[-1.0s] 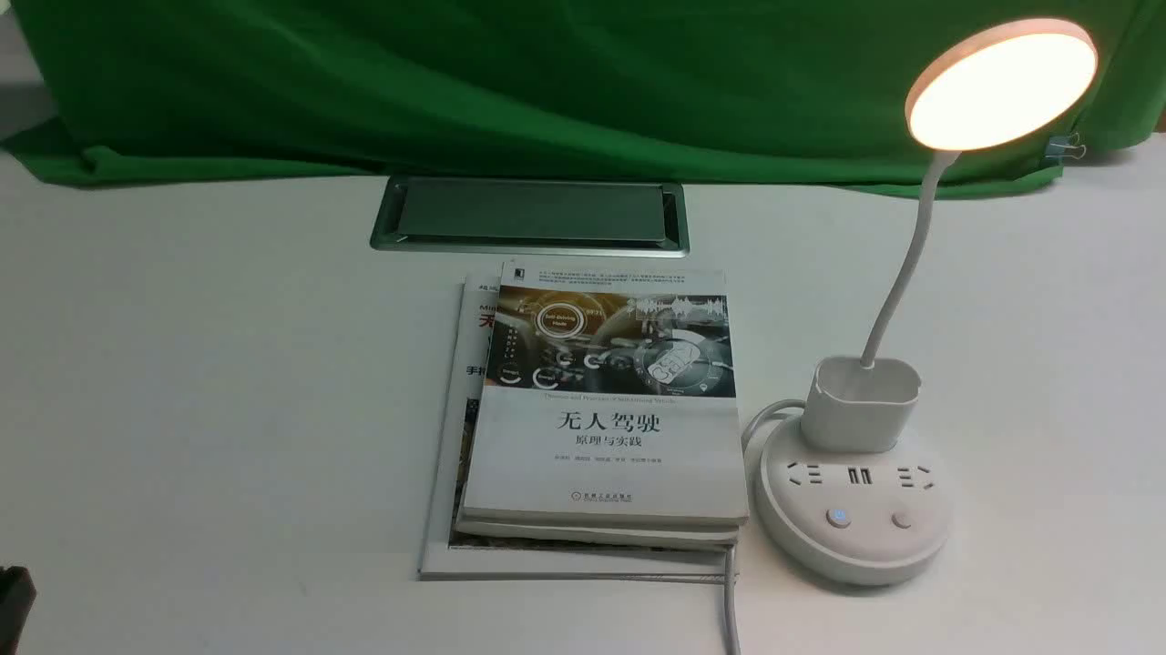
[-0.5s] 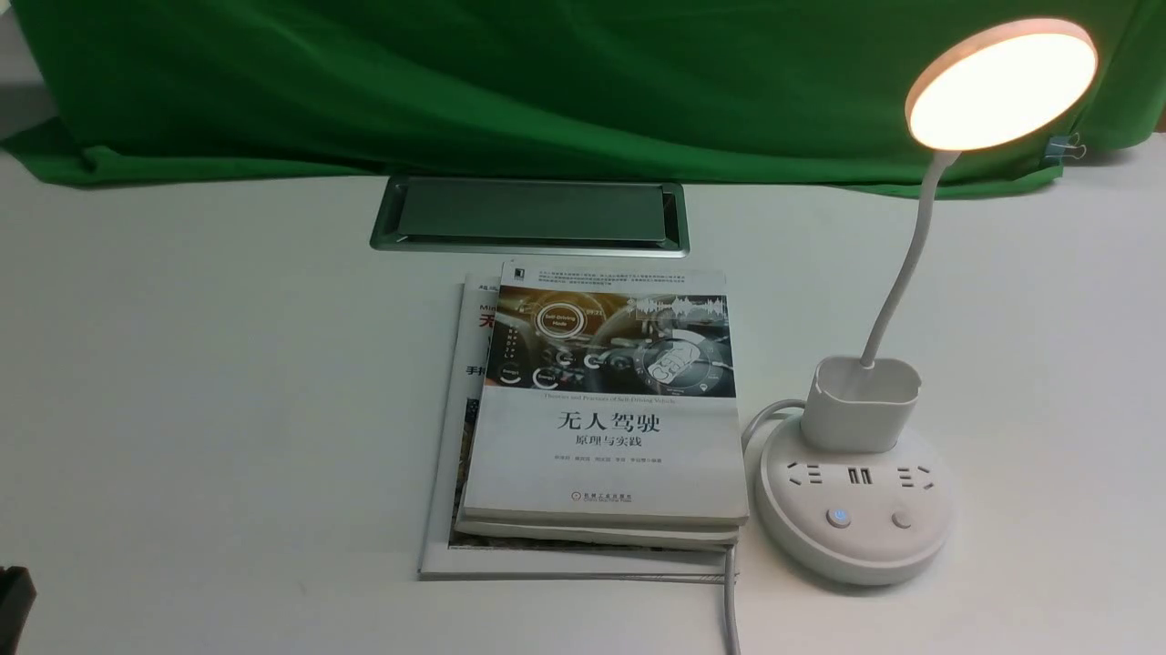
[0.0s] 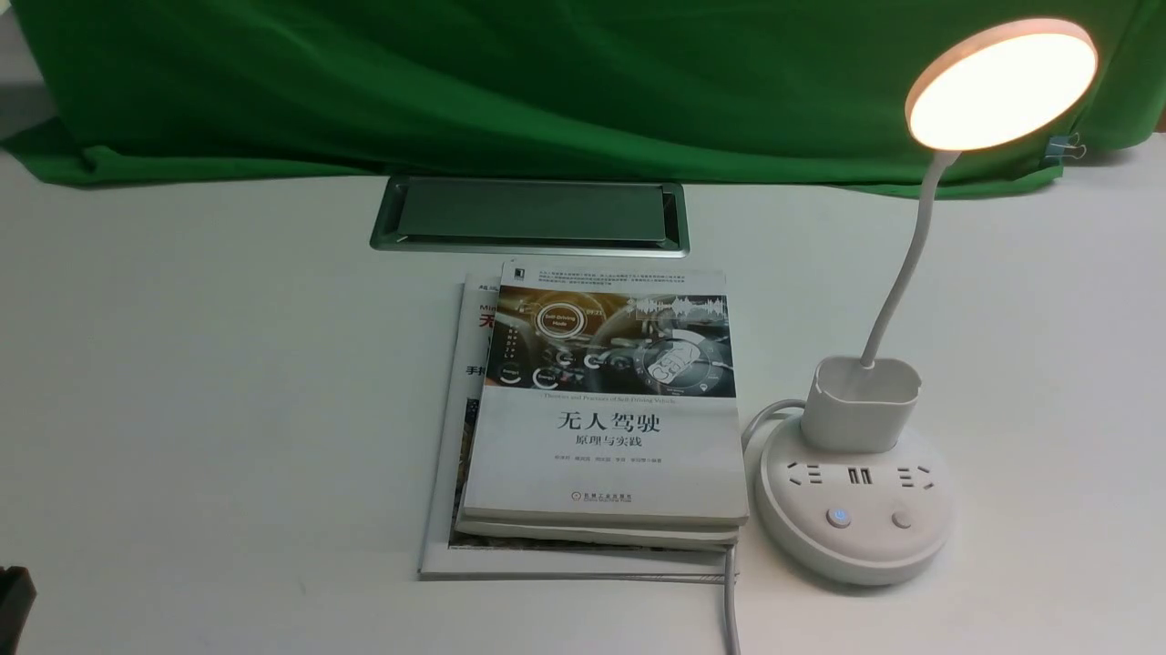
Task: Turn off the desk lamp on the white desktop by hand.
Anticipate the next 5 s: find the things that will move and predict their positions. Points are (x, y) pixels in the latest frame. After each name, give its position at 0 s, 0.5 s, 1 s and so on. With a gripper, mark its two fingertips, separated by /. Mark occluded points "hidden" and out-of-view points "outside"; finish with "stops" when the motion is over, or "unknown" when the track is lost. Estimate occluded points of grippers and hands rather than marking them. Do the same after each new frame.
robot's right gripper: outside outside outside (1053, 521)/(1059, 521) (900, 517)/(905, 516) (907, 497)/(913, 496) (895, 498)/(901, 497) (897, 481)/(903, 479) (901, 512)/(907, 511) (912, 476)/(918, 475) (904, 510)/(910, 509)

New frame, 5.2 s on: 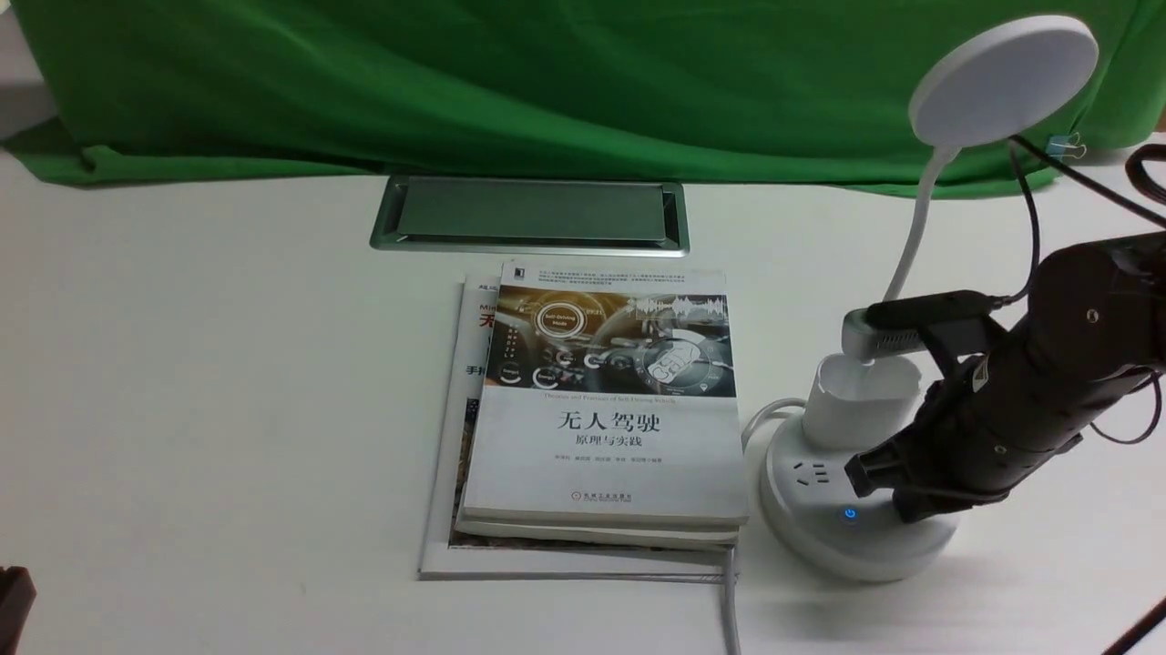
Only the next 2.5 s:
robot's right gripper: (905, 505)/(911, 504) (1008, 527)/(1015, 525) (1089, 475)/(1100, 472) outside outside outside

